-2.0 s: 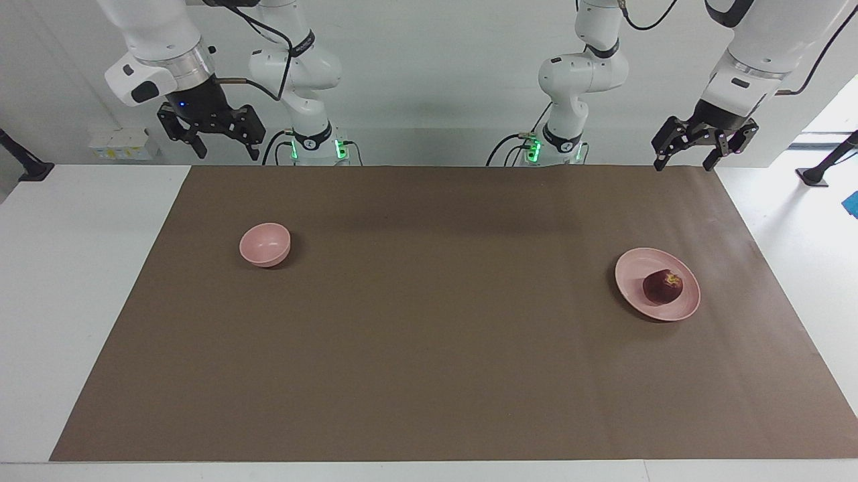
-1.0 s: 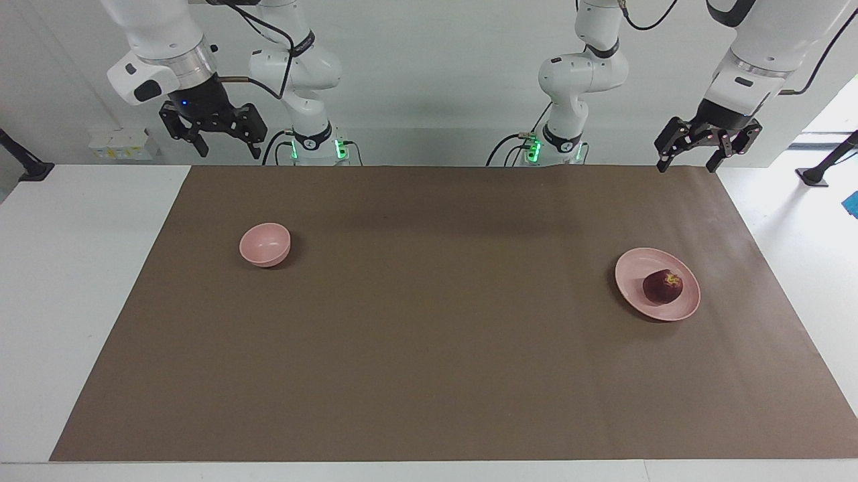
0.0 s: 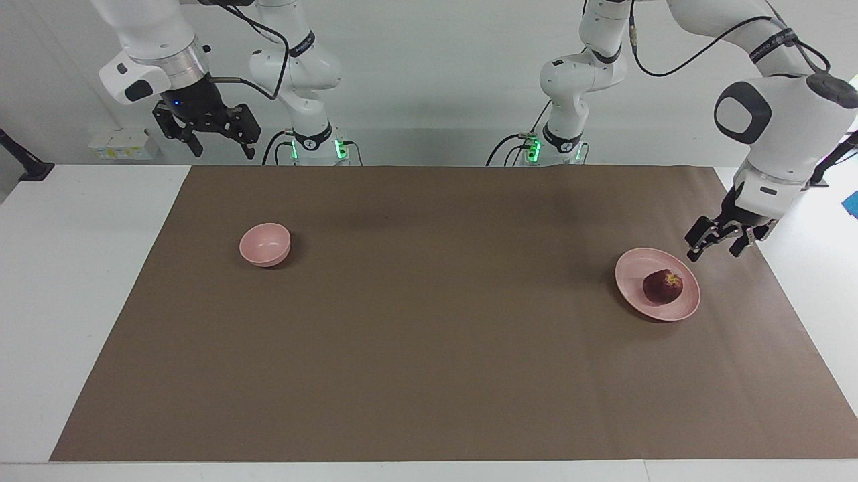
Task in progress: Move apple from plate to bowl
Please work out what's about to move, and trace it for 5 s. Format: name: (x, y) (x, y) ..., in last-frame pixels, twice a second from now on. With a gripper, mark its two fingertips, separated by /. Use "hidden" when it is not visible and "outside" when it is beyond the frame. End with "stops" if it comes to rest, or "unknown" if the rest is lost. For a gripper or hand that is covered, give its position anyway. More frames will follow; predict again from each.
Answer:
dark red apple: (662, 285) (662, 285) (662, 285) (662, 285) (667, 286) (677, 277) (669, 252) (627, 227) (588, 204) (552, 188) (528, 179)
robot's left gripper: (694, 258)/(733, 254) (661, 290)/(697, 288) (652, 290)/(687, 288) (648, 295)/(682, 293) (650, 295)/(676, 294) (673, 291)/(701, 289) (665, 252)/(690, 254) (616, 223)/(632, 231) (582, 199)/(595, 213) (552, 181)/(564, 198) (518, 173)/(532, 194)
robot's right gripper: (202, 153)/(251, 156) (193, 153)/(241, 156) (203, 167)/(249, 170) (221, 192)/(266, 188) (257, 209)/(300, 207) (313, 205)/(349, 205) (369, 206)/(400, 215) (414, 194)/(437, 211) (465, 183)/(477, 208) (488, 178)/(491, 207) (495, 173)/(496, 204)

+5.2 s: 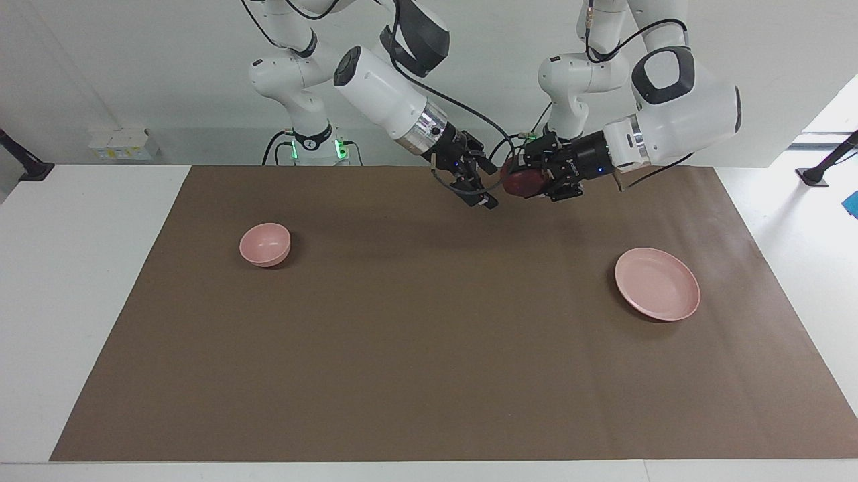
dark red apple: (520, 178) (511, 178) (504, 178) (505, 177) (505, 177) (509, 174) (487, 178) (453, 186) (420, 196) (354, 211) (273, 226)
robot's left gripper: (510, 172)/(524, 194) (500, 171)/(515, 194) (488, 168)/(504, 192) (485, 169)/(501, 193) (486, 169)/(502, 193) (498, 162)/(514, 186) (523, 157)/(544, 188) (596, 165)/(630, 187) (638, 166)/(684, 173) (652, 162)/(699, 163) (662, 168)/(707, 167)
robot's right gripper: (495, 173)/(496, 204) (495, 173)/(496, 204) (499, 170)/(500, 201) (506, 167)/(507, 194) (507, 168)/(508, 193) (510, 165)/(512, 190) (475, 175)/(480, 200) (430, 189)/(443, 208) (386, 203)/(409, 214) (318, 221)/(347, 224) (253, 227)/(284, 227)

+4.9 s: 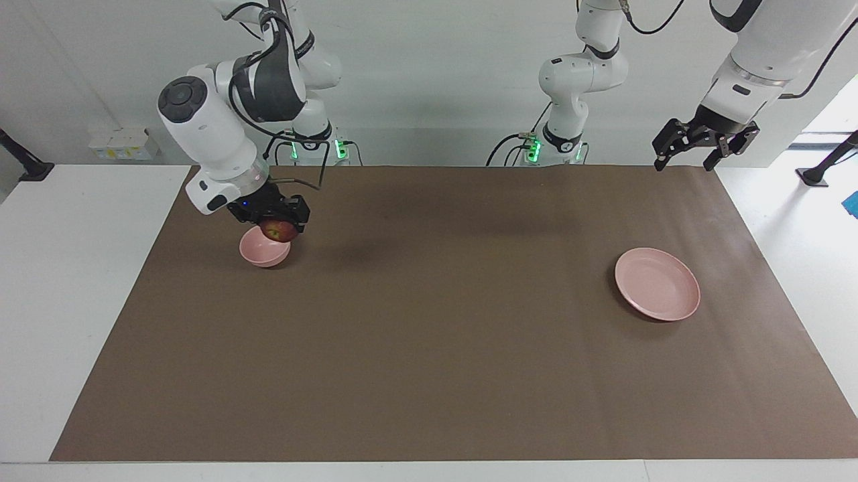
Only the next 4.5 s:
dark red apple: (279, 226) (256, 226) (259, 236) (263, 245) stops
robot's right gripper: (269, 230)/(300, 230) (243, 225)/(272, 227) (247, 238)/(275, 238) (251, 250)/(279, 250) (247, 249)/(282, 247) (232, 244)/(271, 242) (204, 229)/(248, 227) (190, 201)/(238, 200) (192, 187)/(240, 188) (185, 186)/(233, 188)

